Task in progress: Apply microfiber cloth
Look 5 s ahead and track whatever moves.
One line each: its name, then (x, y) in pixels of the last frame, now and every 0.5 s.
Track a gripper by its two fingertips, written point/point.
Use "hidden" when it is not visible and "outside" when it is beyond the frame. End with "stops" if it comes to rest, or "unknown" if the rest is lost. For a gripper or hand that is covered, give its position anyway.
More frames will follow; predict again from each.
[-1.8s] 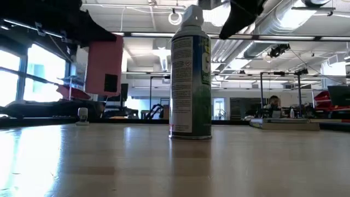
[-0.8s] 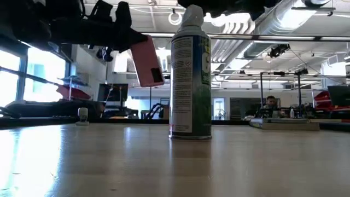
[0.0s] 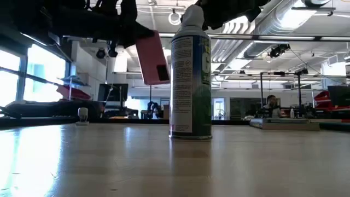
smartphone in pink case: (153, 57) (153, 58) (154, 59) (155, 59) (159, 65) (161, 64) (162, 64) (163, 62) (154, 60) (147, 60) (156, 65)
green aerosol duster can: (190, 74) (191, 74) (191, 74) (192, 74) (192, 75) (193, 75) (195, 75) stops
left gripper: (155, 33)/(152, 36) (155, 34)/(153, 36) (156, 34)/(153, 37) (157, 35)/(154, 37) (160, 43)/(157, 44) (162, 41)/(159, 43) (163, 41)/(160, 43) (162, 40)/(160, 42) (160, 42)/(158, 42) (159, 48)/(158, 44) (166, 58)/(166, 53)
right gripper: (190, 16)/(197, 22) (187, 18)/(195, 22) (183, 19)/(194, 22) (179, 20)/(192, 22) (181, 16)/(192, 20) (181, 16)/(192, 20) (181, 18)/(194, 21) stops

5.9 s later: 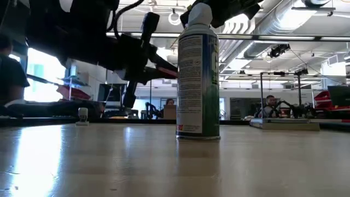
smartphone in pink case: (172, 73) (173, 69) (174, 66) (174, 65) (163, 74) (139, 87) (135, 50) (115, 25) (105, 48) (104, 61) (111, 69)
green aerosol duster can: (199, 74) (199, 74) (199, 74) (198, 74) (198, 73) (199, 72) (200, 72) (200, 72) (184, 79) (178, 87) (177, 88)
left gripper: (178, 77)/(179, 71) (179, 74)/(180, 67) (180, 70)/(180, 63) (179, 69)/(180, 62) (169, 78)/(171, 72) (151, 85)/(152, 80) (152, 22)/(150, 20) outside (116, 11)/(113, 14) (120, 20)/(116, 22) (131, 29)/(127, 31)
right gripper: (183, 21)/(196, 22) (183, 21)/(196, 22) (183, 21)/(196, 22) (182, 21)/(195, 22) (183, 16)/(196, 17) outside outside (215, 59)/(214, 56) (183, 89)/(184, 83) (177, 98)/(179, 93) outside

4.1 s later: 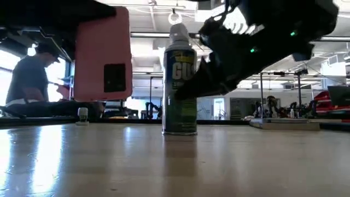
smartphone in pink case: (103, 54) (104, 62) (113, 71) (122, 80) (129, 88) (130, 89) (131, 91) (137, 80) (143, 70) (145, 67) (146, 66)
green aerosol duster can: (180, 81) (177, 88) stops
blue microfiber cloth: hidden hidden hidden hidden hidden hidden (347, 139) (239, 85) (147, 52) (133, 51) (137, 33)
left gripper: (116, 11)/(113, 14) (120, 22)/(117, 24) (133, 30)/(130, 32) (145, 41)/(141, 42) (150, 50)/(147, 51) (152, 53)/(148, 54) (153, 56)/(150, 57) (156, 55)/(154, 53) (159, 54)/(157, 51) (159, 56)/(157, 52) (158, 58)/(156, 53)
right gripper: (175, 96)/(176, 90) (177, 99)/(180, 94) outside outside outside outside outside outside (156, 49)/(159, 46) (140, 51)/(143, 47) (144, 31)/(146, 28)

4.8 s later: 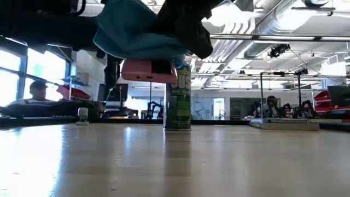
smartphone in pink case: (148, 66) (143, 66) (137, 66) (134, 67) (136, 66) (137, 57) (144, 66) (137, 65) (130, 54) (123, 44) (111, 25)
blue microfiber cloth: (138, 32) (135, 34) (133, 36) (129, 37) (118, 38) (102, 41) (123, 39) (114, 34) (119, 24) (125, 14) (114, 8)
left gripper: (159, 57)/(157, 52) (156, 59)/(155, 54) (154, 61)/(152, 56) (151, 62)/(150, 57) (151, 61)/(150, 56) (151, 43)/(150, 38) (156, 54)/(154, 49) (152, 50)/(150, 46) (146, 43)/(144, 38) (140, 35)/(138, 30) (130, 15)/(128, 10)
right gripper: (145, 31)/(147, 28) (143, 31)/(145, 27) (142, 30)/(143, 26) (139, 31)/(141, 27) (133, 41)/(135, 37) (117, 40)/(120, 36) (136, 41)/(139, 36) (129, 36)/(131, 32) (133, 24)/(135, 20) (137, 13)/(140, 8) (132, 1)/(135, 0)

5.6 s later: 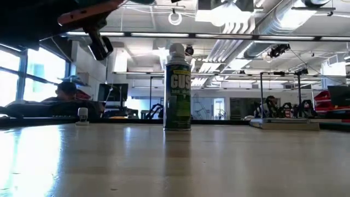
smartphone in pink case: (95, 11) (106, 12) (122, 26) (127, 35) (131, 38) (135, 36) (139, 32) (140, 18) (140, 6) hidden (147, 3)
blue microfiber cloth: (115, 1) (107, 3) (111, 9) (111, 18) (106, 28) (100, 18) (114, 16) (124, 6) (126, 1) (137, 0) (129, 2)
left gripper: (120, 5)/(116, 1) (128, 7)/(125, 3) (139, 21)/(138, 16) (143, 28)/(142, 23) (146, 27)/(145, 22) (148, 26)/(147, 21) (150, 25)/(149, 20) (151, 14)/(150, 9) (151, 3)/(150, 1) outside (155, 2)/(153, 0)
right gripper: outside outside (129, 11)/(131, 7) (126, 18)/(129, 13) (121, 29)/(124, 25) (115, 20)/(118, 16) (128, 15)/(130, 11) outside outside outside outside

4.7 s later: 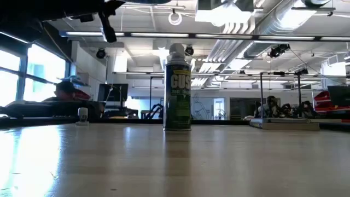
smartphone in pink case: hidden (147, 3) hidden (143, 4) (141, 5) (132, 3) (126, 3) (124, 27) (126, 66) (135, 78) (143, 90)
blue microfiber cloth: (143, 0) (119, 3) (149, 2) (148, 0) (132, 0) (124, 5) (162, 11) (192, 37) (176, 74) (179, 82) (182, 90)
left gripper: outside (155, 2)/(153, 0) outside (153, 2)/(151, 0) (152, 2)/(150, 0) outside outside outside (137, 62)/(139, 51) (144, 75)/(149, 61) (151, 88)/(159, 71)
right gripper: outside outside outside outside outside outside outside outside (184, 67)/(182, 62) (179, 76)/(175, 71) (173, 84)/(169, 79)

